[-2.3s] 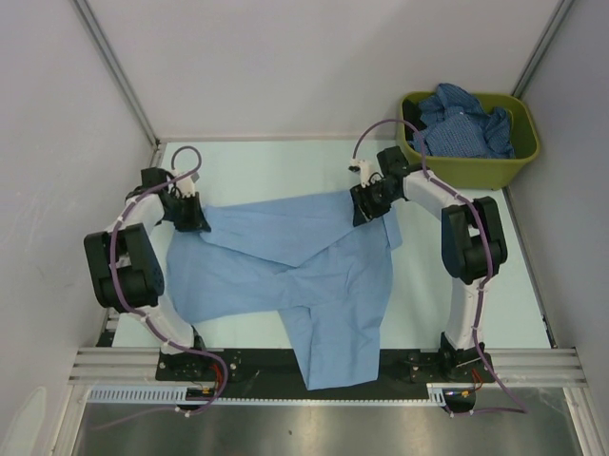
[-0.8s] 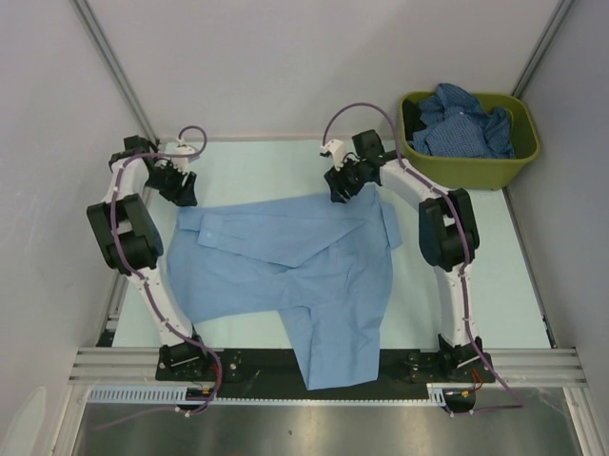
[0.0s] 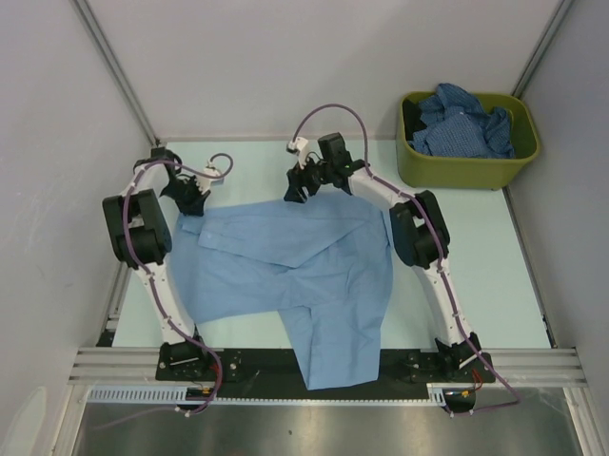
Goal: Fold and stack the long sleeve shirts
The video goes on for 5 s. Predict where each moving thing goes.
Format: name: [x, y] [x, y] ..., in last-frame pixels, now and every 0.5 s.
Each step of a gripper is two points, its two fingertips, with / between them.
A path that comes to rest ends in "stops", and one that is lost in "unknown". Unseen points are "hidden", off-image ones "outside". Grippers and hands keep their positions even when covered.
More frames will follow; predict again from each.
robot's left gripper: [204, 214]/[204, 214] [207, 215]/[207, 215] [209, 221]/[209, 221] [209, 227]/[209, 227] [207, 226]/[209, 234] [206, 219]/[208, 238] [188, 225]/[188, 227] [157, 212]/[163, 233] [173, 194]/[187, 214] [199, 235]/[212, 246] [191, 219]/[205, 229]
robot's right gripper: [284, 200]/[292, 188] [253, 208]/[260, 194] [233, 230]/[234, 208] [228, 225]/[228, 204] [224, 226]/[224, 226] [229, 234]/[229, 234] [229, 231]/[229, 231] [230, 230]/[230, 230] [250, 212]/[256, 184] [344, 193]/[354, 180] [386, 210]/[399, 204]

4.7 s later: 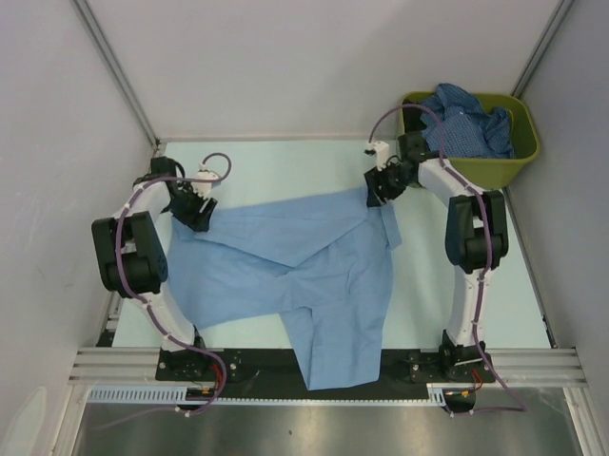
light blue long sleeve shirt: [296, 275] [296, 275] [296, 275] [296, 275] [296, 275] [296, 275] [296, 274] [295, 267] [293, 257] [292, 249] [292, 248]
robot's left gripper: [195, 219]/[208, 229] [192, 252]/[204, 266] [193, 307]/[200, 328] [192, 320]/[194, 330] [194, 315]/[194, 317] [195, 313]/[195, 313] [195, 313]/[195, 313] [187, 295]/[187, 295] [185, 262]/[185, 262] [187, 257]/[187, 257] [185, 247]/[191, 254]
robot's right gripper: [368, 205]/[380, 197] [381, 236]/[391, 224] [373, 303]/[376, 282] [377, 319]/[377, 300] [381, 327]/[380, 301] [377, 338]/[374, 315] [373, 334]/[373, 334] [366, 278]/[366, 278] [352, 221]/[352, 221] [349, 213]/[349, 213] [347, 213]/[352, 202]

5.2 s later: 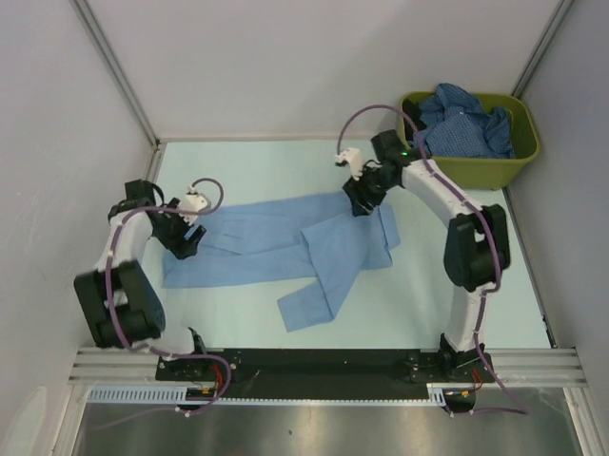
robot's left gripper: [181, 234]/[196, 252] [289, 287]/[283, 317] [312, 318]/[309, 329] [313, 266]/[313, 266] [296, 205]/[296, 205] [294, 205]/[294, 205] [289, 208]/[289, 208] [258, 212]/[266, 191] [238, 208]/[258, 230] [291, 226]/[283, 262] [300, 245]/[300, 245]
robot's right gripper: [354, 215]/[362, 203] [372, 255]/[381, 244] [382, 246]/[394, 236] [378, 213]/[390, 200] [351, 212]/[363, 193] [313, 252]/[316, 222] [300, 253]/[298, 235] [305, 218]/[305, 218] [308, 235]/[308, 235] [307, 251]/[307, 251] [307, 255]/[304, 245]

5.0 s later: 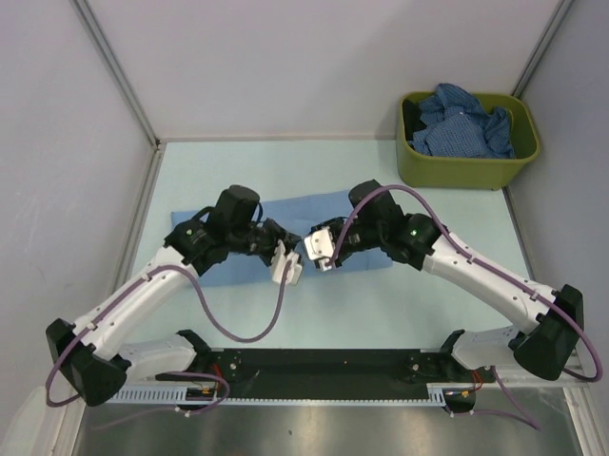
light blue long sleeve shirt: [285, 240] [287, 235] [289, 228] [285, 237] [284, 239] [284, 239] [284, 239] [284, 239] [276, 238] [270, 218] [270, 215]
robot's left gripper: [300, 240]/[300, 240] [294, 149]/[294, 149] [284, 107]/[284, 107] [284, 183]/[284, 183] [246, 240]/[246, 240] [224, 231]/[224, 231] [209, 230]/[206, 241] [194, 189]/[211, 213] [182, 192]/[207, 205] [178, 210]/[201, 221] [215, 239]/[228, 256]
robot's right gripper: [308, 255]/[304, 238] [362, 180]/[383, 151] [362, 186]/[383, 165] [360, 218]/[371, 209] [362, 242]/[372, 236] [363, 246]/[372, 242] [365, 246]/[375, 241] [358, 251]/[367, 247] [357, 232]/[360, 231] [345, 176]/[348, 173] [336, 171]/[346, 164]

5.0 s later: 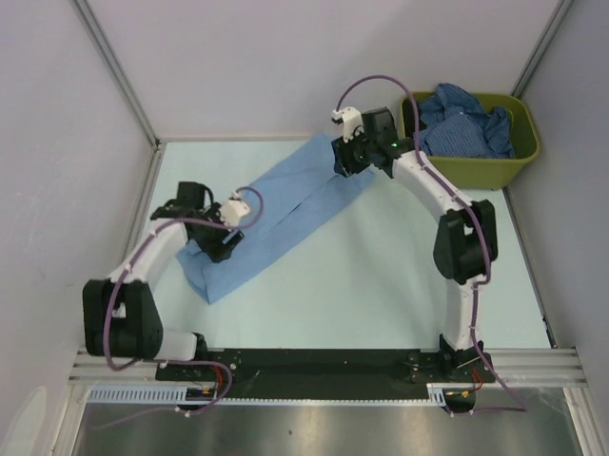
light blue long sleeve shirt: [270, 215] [270, 215] [270, 215] [297, 224] [320, 232] [325, 234] [325, 234] [325, 234] [322, 248] [320, 246] [320, 225]
robot's left gripper: [215, 239]/[229, 256] [240, 278]/[245, 291] [237, 279]/[237, 280] [304, 292]/[304, 292] [360, 273]/[369, 294] [313, 249]/[313, 289] [290, 305]/[278, 333] [301, 300]/[292, 319] [291, 325]/[291, 325] [285, 340]/[285, 340] [293, 266]/[293, 266]
robot's right gripper: [336, 171]/[346, 164] [365, 195]/[374, 194] [369, 192]/[379, 190] [388, 197]/[397, 198] [388, 205]/[399, 206] [382, 206]/[396, 178] [386, 316]/[379, 295] [374, 319]/[366, 308] [365, 320]/[365, 320] [368, 326]/[368, 326] [359, 248]/[359, 248]

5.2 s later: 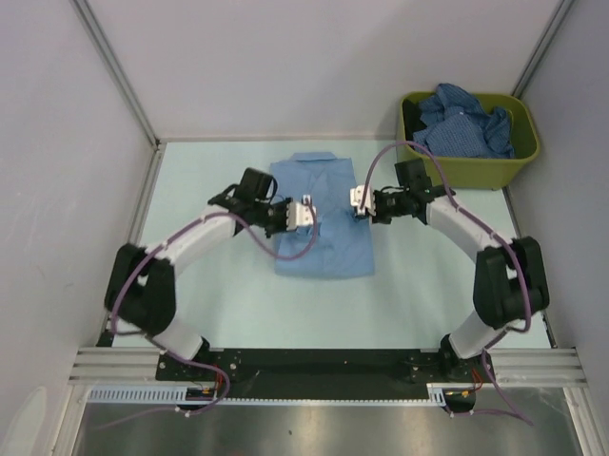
robot's left gripper: [296, 228]/[296, 228] [292, 218]/[292, 218] [261, 205]/[275, 223] [273, 250]/[288, 256] [281, 268]/[281, 268] [268, 261]/[279, 261] [275, 243]/[284, 245] [272, 251]/[283, 252] [281, 230]/[287, 231] [264, 207]/[275, 207] [310, 268]/[318, 269]
robot's right gripper: [355, 216]/[355, 216] [350, 214]/[350, 211] [371, 200]/[382, 179] [365, 236]/[376, 230] [358, 251]/[368, 249] [356, 254]/[368, 251] [331, 246]/[336, 243] [305, 262]/[308, 261] [305, 266]/[308, 264] [302, 264]/[308, 260] [323, 269]/[327, 270]

